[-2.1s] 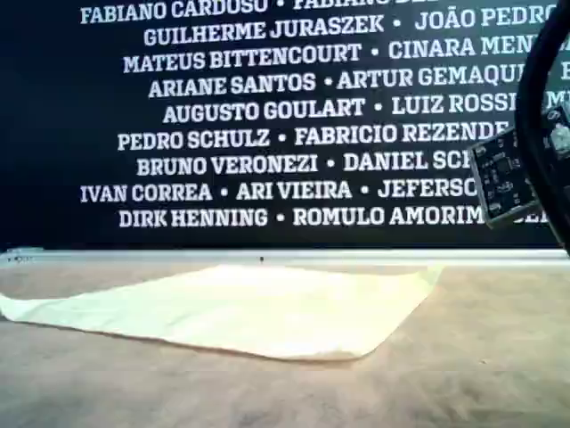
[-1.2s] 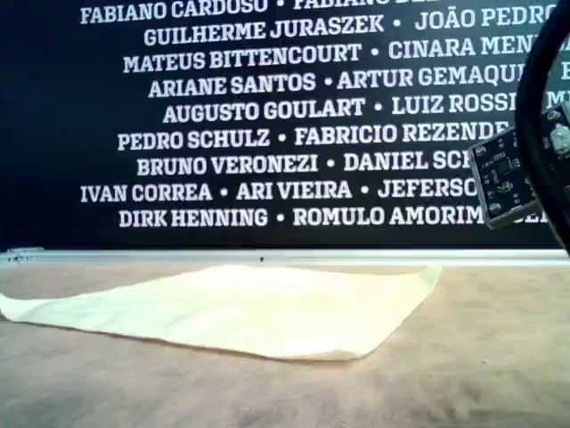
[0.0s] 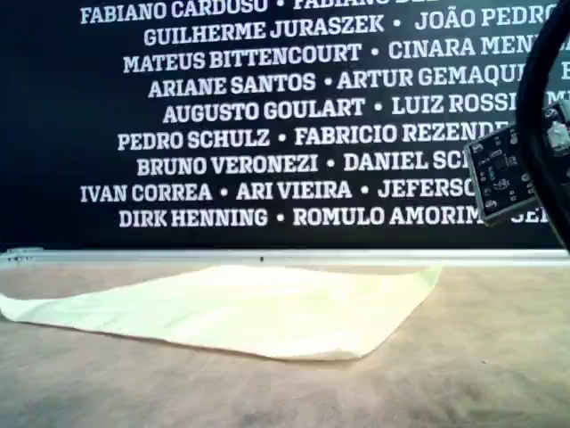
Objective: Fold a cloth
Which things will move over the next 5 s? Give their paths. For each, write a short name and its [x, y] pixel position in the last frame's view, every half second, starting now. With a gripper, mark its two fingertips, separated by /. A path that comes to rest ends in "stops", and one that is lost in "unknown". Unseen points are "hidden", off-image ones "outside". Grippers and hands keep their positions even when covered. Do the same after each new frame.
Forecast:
left gripper: outside outside outside outside outside [0, 315]/[3, 288] [0, 318]/[15, 292] [13, 318]/[41, 287] [17, 317]/[48, 285] [18, 317]/[50, 285] [18, 317]/[44, 291]
right gripper: outside outside [444, 200]/[438, 156] [401, 304]/[390, 268] [369, 354]/[358, 323] [354, 367]/[342, 336] [341, 360]/[329, 330] [338, 358]/[326, 328] [321, 361]/[308, 331] [316, 362]/[304, 332] [316, 362]/[306, 337]

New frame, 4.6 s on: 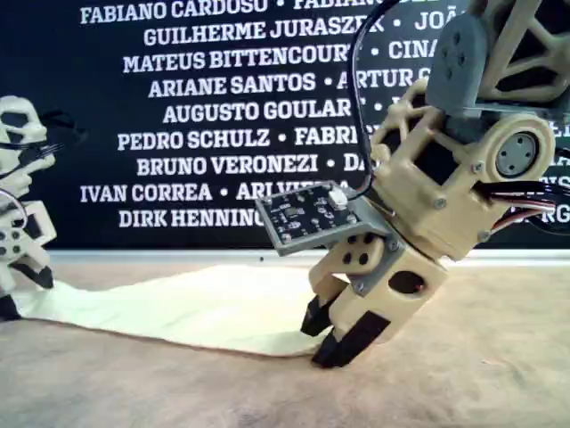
pale yellow cloth: [243, 308] [244, 309] [244, 310] [240, 310] [214, 307] [206, 309] [206, 305] [212, 302] [230, 281] [243, 266] [244, 267]
left gripper: [18, 317]/[51, 285] [18, 316]/[43, 292] [18, 316]/[35, 299] [18, 315]/[28, 305] outside outside outside outside outside [115, 231]/[122, 226] [116, 233]/[122, 229]
right gripper: [316, 362]/[304, 332] [317, 362]/[307, 338] [317, 362]/[311, 345] [328, 360]/[325, 348] [383, 350]/[382, 337] [397, 339]/[396, 327] [418, 303]/[417, 292] [414, 289]/[413, 279] [398, 243]/[396, 236] [388, 217]/[384, 212] [386, 225]/[382, 219]

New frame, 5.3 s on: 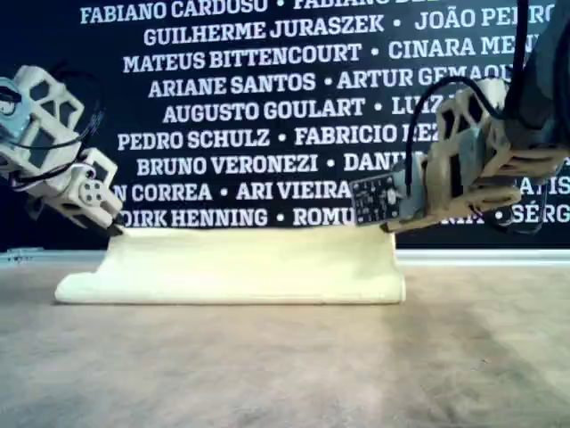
pale yellow cloth: [242, 269] [227, 275] [230, 284] stops
left gripper: [116, 235]/[122, 231] [117, 235]/[130, 211] [110, 255]/[128, 226] outside outside outside outside outside outside outside outside
right gripper: [385, 231]/[381, 226] [387, 232]/[370, 212] [386, 230]/[369, 207] outside outside outside outside [515, 165]/[505, 130] [513, 162]/[502, 129] [502, 160]/[490, 126] [476, 157]/[463, 120]

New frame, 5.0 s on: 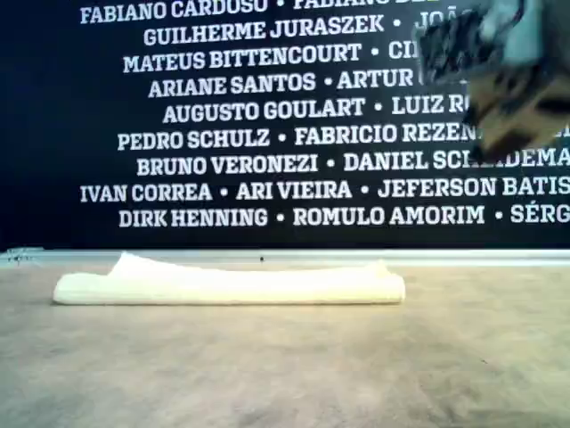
pale yellow cloth: [230, 284] [230, 284] [230, 284] [230, 284] [230, 284] [230, 284] [230, 284] [230, 285] [229, 289] [228, 294] [224, 299]
left gripper: outside [13, 307]/[45, 263] [32, 299]/[59, 256] [58, 302]/[81, 261] [71, 304]/[91, 262] [82, 302]/[100, 261] [85, 301]/[99, 272] [85, 301]/[94, 286] [80, 303]/[87, 294] [72, 305]/[80, 295] [48, 302]/[58, 292]
right gripper: [476, 157]/[463, 120] [421, 251]/[413, 239] [416, 272]/[402, 239] [392, 295]/[380, 256] [378, 303]/[366, 264] [376, 303]/[364, 265] [375, 303]/[367, 275] [374, 303]/[370, 288] [381, 301]/[378, 291] [393, 298]/[389, 288] [395, 292]/[391, 281]

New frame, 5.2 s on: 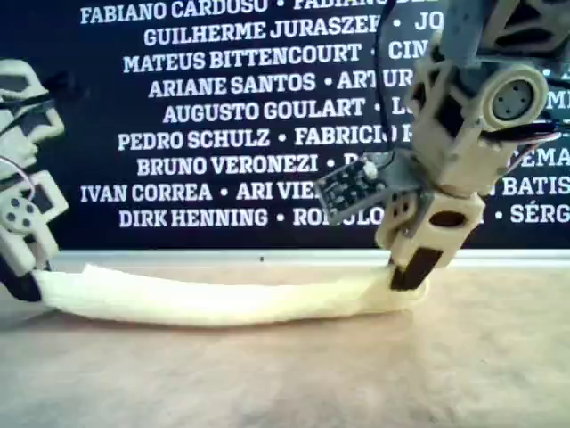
pale yellow cloth: [223, 300] [204, 311] [203, 312] [202, 312] [204, 315] stops
left gripper: [35, 300]/[45, 289] [5, 322]/[12, 309] [0, 314]/[10, 292] [0, 292]/[22, 260] [0, 291]/[12, 260] [0, 290]/[6, 260] outside outside outside outside outside
right gripper: [394, 288]/[389, 277] [386, 316]/[382, 305] [403, 335]/[396, 315] [411, 318]/[396, 285] [415, 267]/[399, 233] [421, 212]/[404, 174] [466, 161]/[454, 117] [519, 170]/[511, 124] [500, 272]/[487, 229] [476, 360]/[457, 316] [445, 350]/[427, 308]

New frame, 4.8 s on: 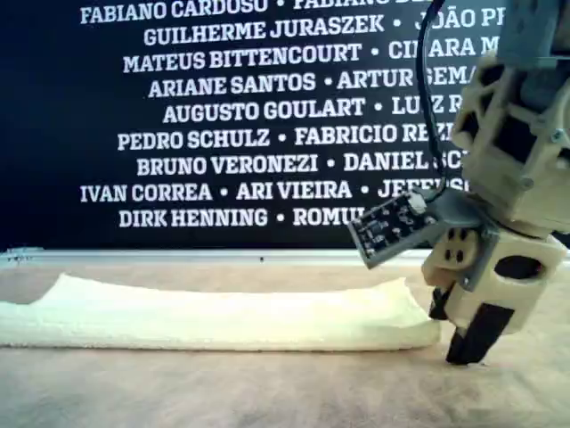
pale yellow cloth: [205, 318] [205, 317] [206, 317] [205, 317] [204, 317] [200, 316] [175, 303] [129, 294] [111, 302] [110, 304] [109, 309]
right gripper: [451, 361]/[432, 317] [435, 334]/[420, 293] [424, 330]/[410, 290] [415, 341]/[401, 301] [406, 345]/[393, 309] [394, 319]/[390, 304] [253, 240]/[250, 232] [82, 217]/[77, 209] [29, 246]/[25, 238] [27, 254]/[22, 245] [33, 218]/[27, 210]

